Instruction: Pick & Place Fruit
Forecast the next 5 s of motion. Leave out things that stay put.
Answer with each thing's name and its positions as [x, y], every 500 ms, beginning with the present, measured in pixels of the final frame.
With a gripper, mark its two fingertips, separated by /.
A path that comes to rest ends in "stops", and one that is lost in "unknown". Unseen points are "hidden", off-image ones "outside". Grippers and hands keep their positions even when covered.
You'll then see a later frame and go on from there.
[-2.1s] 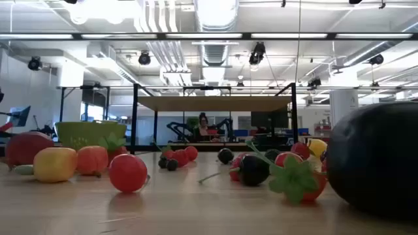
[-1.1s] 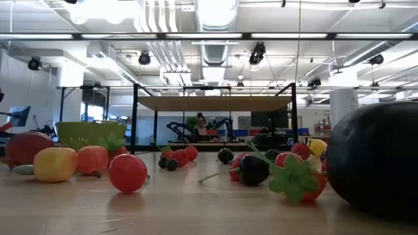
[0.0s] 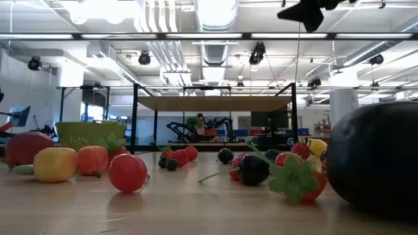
green colander: [91, 137] [91, 137] [91, 137] [91, 137] [91, 137] [91, 137] [91, 137] [91, 137] [91, 137] [90, 137] [105, 107]
robot's left gripper: outside outside outside [120, 52]/[116, 50] [98, 82]/[92, 81] [93, 99]/[87, 101] [91, 114]/[84, 117] [91, 123]/[84, 127] [88, 131]/[83, 134] [84, 133]/[84, 134] [81, 123]/[81, 123]
robot's right gripper: outside/[276, 17] [285, 18]/[281, 32] [287, 24]/[284, 35] [288, 27]/[285, 36] [288, 28]/[286, 35] [288, 29]/[286, 34] [288, 30]/[287, 34] [289, 30]/[287, 36] stops

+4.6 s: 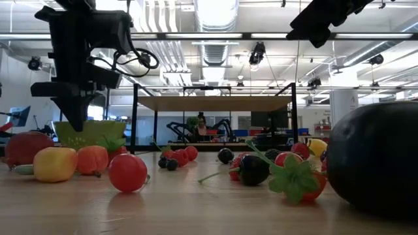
green colander: [89, 136] [108, 100] [127, 63] [152, 38] [180, 39] [195, 53] [200, 68] [201, 78] [204, 81] [208, 83] [208, 83]
robot's left gripper: [84, 133]/[83, 134] [84, 115]/[84, 116] [118, 52]/[118, 52] [155, 12]/[155, 12] [183, 29]/[183, 28] [196, 47]/[196, 47] [202, 61]/[202, 61] [203, 74]/[203, 74] [206, 75]/[206, 75] [206, 72]/[207, 74] [201, 53]/[202, 52]

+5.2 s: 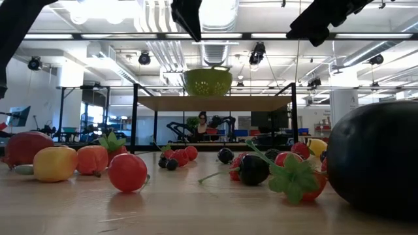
robot's left gripper: [197, 41]/[198, 38] [191, 19]/[191, 14] outside outside outside outside outside [127, 29]/[124, 23] [134, 32]/[131, 26] stops
robot's right gripper: [290, 29]/[286, 37] [294, 34]/[289, 43] [306, 50]/[301, 58] [312, 58]/[309, 64] [312, 58]/[309, 63] [311, 59]/[309, 63] [308, 62]/[306, 65] [308, 75]/[308, 79] [316, 110]/[316, 109] [318, 129]/[314, 123] [322, 145]/[315, 141]

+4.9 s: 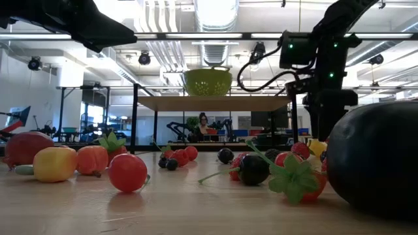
green colander: [208, 83] [208, 83] [208, 83] [208, 83] [197, 82] [191, 82] stops
yellow fruit: [318, 149] [320, 149] [318, 144] [317, 143] [296, 126] [285, 85] [256, 34] [225, 30] [207, 46] [204, 58] [204, 65]
wooden shelf with black frame: [214, 117] [214, 117] [214, 117] [214, 117] [202, 117] [195, 117] stops
robot's right gripper: [321, 142]/[315, 138] [326, 160]/[318, 155] [320, 153]/[316, 151] [318, 152]/[315, 149] [297, 134]/[294, 135] [283, 90]/[280, 95] [249, 29]/[248, 35] [219, 30]/[220, 34] [200, 49]/[203, 51] [198, 62]/[201, 64] [201, 67]/[204, 69]

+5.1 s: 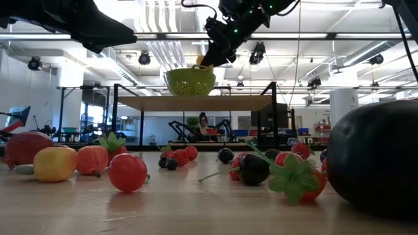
green colander: [190, 82] [190, 82] [190, 82] [190, 82] [198, 82] [206, 82] [211, 82] stops
wooden shelf with black frame: [195, 117] [195, 117] [195, 117] [195, 117] [204, 117] [213, 117] [218, 117] stops
robot's right gripper: [201, 68]/[204, 70] [207, 65]/[211, 67] [239, 75]/[240, 76] [252, 89]/[252, 89] [263, 97]/[263, 97] [273, 98]/[273, 98] [280, 98]/[280, 98] [270, 73]/[270, 73] [306, 41]/[306, 41] [344, 68]/[344, 68] [357, 87]/[360, 89]

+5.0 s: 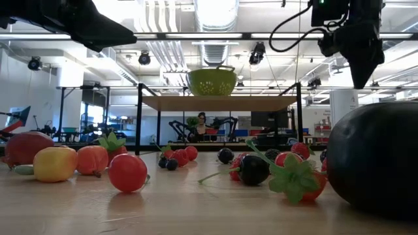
dark red fruit: hidden hidden hidden hidden hidden hidden hidden hidden [302, 76] [262, 53] [229, 48]
robot's right gripper: [357, 87]/[360, 89] [364, 103]/[377, 107] [366, 124]/[381, 126] [376, 144]/[389, 144] [378, 152]/[393, 153] [380, 152]/[392, 153] [380, 152]/[391, 153] [340, 120]/[349, 125] [295, 58]/[301, 70] [252, 30]/[256, 41] [220, 48]/[225, 55]

